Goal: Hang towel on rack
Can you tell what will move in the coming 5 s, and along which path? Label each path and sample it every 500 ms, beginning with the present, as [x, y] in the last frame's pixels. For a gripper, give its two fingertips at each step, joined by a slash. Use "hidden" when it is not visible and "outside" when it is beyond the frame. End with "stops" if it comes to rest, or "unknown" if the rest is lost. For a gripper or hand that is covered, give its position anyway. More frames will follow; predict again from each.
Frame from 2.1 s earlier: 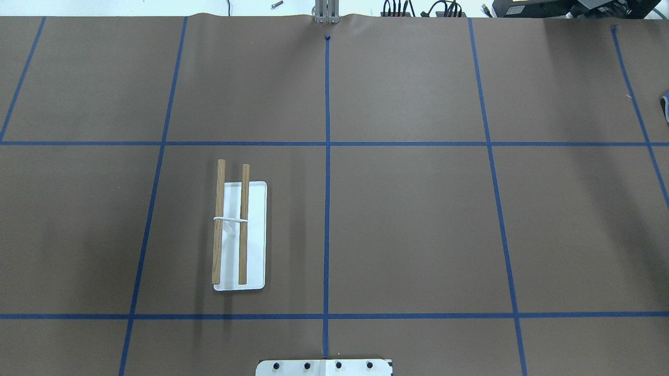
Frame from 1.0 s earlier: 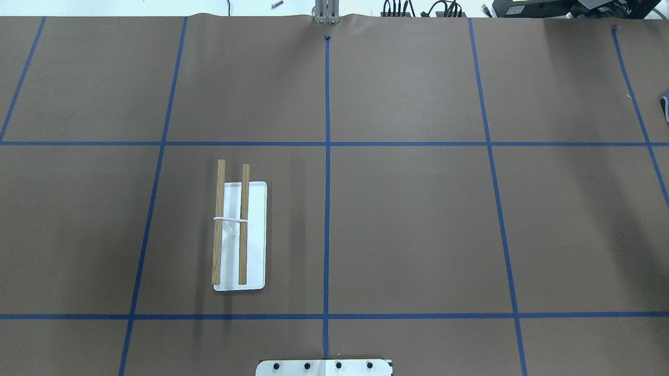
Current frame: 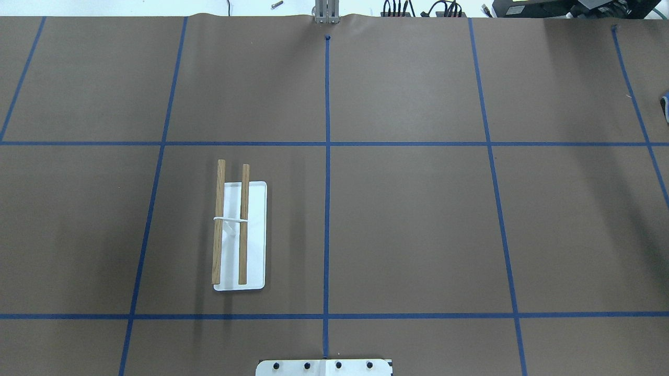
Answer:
blue and grey towel: [666, 107] [666, 107] [666, 107] [666, 107] [666, 107] [666, 107] [666, 106] [666, 100] [648, 104] [624, 107] [504, 112]
robot's left gripper: outside outside outside outside outside outside outside outside outside [5, 92]/[44, 89] [83, 97]/[120, 79]
robot's right gripper: outside outside [663, 138]/outside [664, 136]/outside [662, 138]/outside [661, 136]/outside [668, 122]/outside outside [662, 91]/[662, 90] [600, 74]/[601, 74] [525, 77]/[526, 77]

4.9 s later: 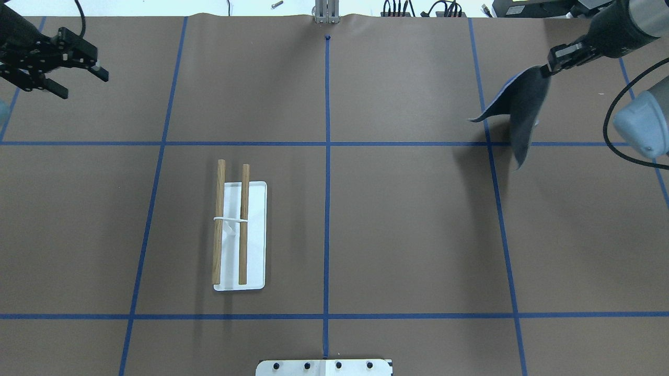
blue and grey towel: [521, 106] [451, 129] [410, 130] [375, 137] [357, 142] [351, 145] [341, 150] [334, 153] [331, 155] [327, 157] [318, 166]
robot's left gripper: [65, 95]/[103, 80] [128, 109]/[163, 82] [175, 117]/[207, 81] [239, 133]/[262, 89] [273, 134]/[289, 86] [298, 140]/[308, 89] [307, 143]/[316, 92] [315, 146]/[324, 97] [325, 126]/[327, 117] [321, 124]/[321, 123] [318, 127]/[319, 126]
robot's right gripper: [540, 75]/[540, 75] [472, 87]/[472, 87] [419, 95]/[420, 95] [381, 101]/[381, 102] [361, 101]/[362, 101] [350, 98]/[350, 98] [338, 101]/[339, 102] [331, 106]/[332, 106] [329, 107]/[330, 107] [327, 109]/[334, 111] [316, 109]/[365, 118]

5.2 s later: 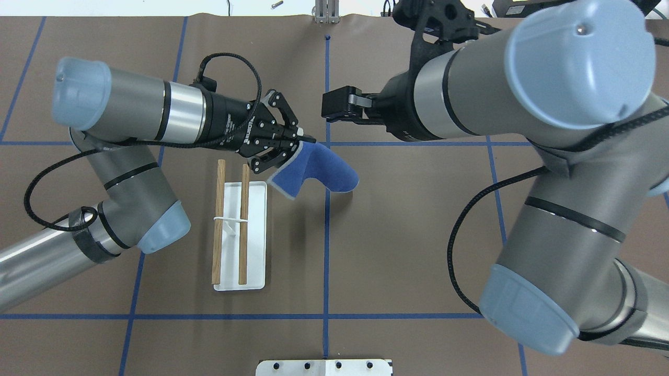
blue and grey towel: [315, 169] [300, 201] [291, 211] [270, 212] [245, 204] [233, 196] [229, 196] [225, 197] [229, 198] [237, 198] [239, 198]
robot's left gripper: [313, 139]/[314, 138] [299, 182]/[299, 181] [294, 190]/[295, 190] [265, 194]/[266, 194] [225, 176]/[225, 176] [196, 170]/[196, 170] [182, 177]/[182, 177] [175, 182]/[175, 181] [165, 191]/[170, 180] [139, 185]/[154, 151] [85, 122]/[94, 86]
robot's right gripper: [329, 115]/[382, 124] [364, 124]/[415, 133] [374, 124]/[425, 133] [381, 118]/[432, 128] [402, 112]/[452, 122] [425, 107]/[475, 114] [431, 105]/[481, 112] [435, 104]/[485, 111] [443, 106]/[493, 111] [457, 103]/[507, 108] [518, 99]/[568, 101]

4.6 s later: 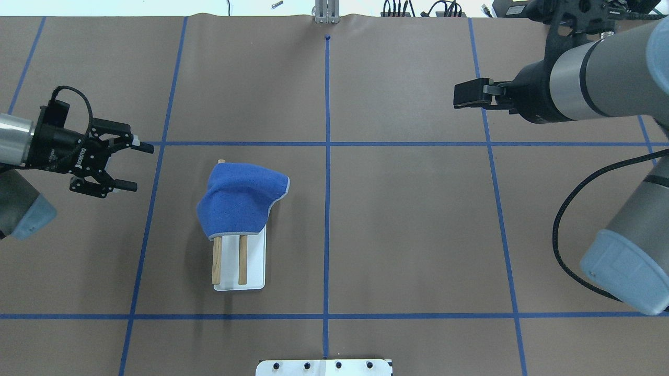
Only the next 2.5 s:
robot's left gripper: [131, 174]/[144, 138] [68, 108]/[77, 73] outside/[5, 63] outside outside outside
robot's right gripper: [466, 101]/[515, 106] [535, 99]/[585, 100] [597, 101]/[649, 99] [632, 104]/outside outside outside

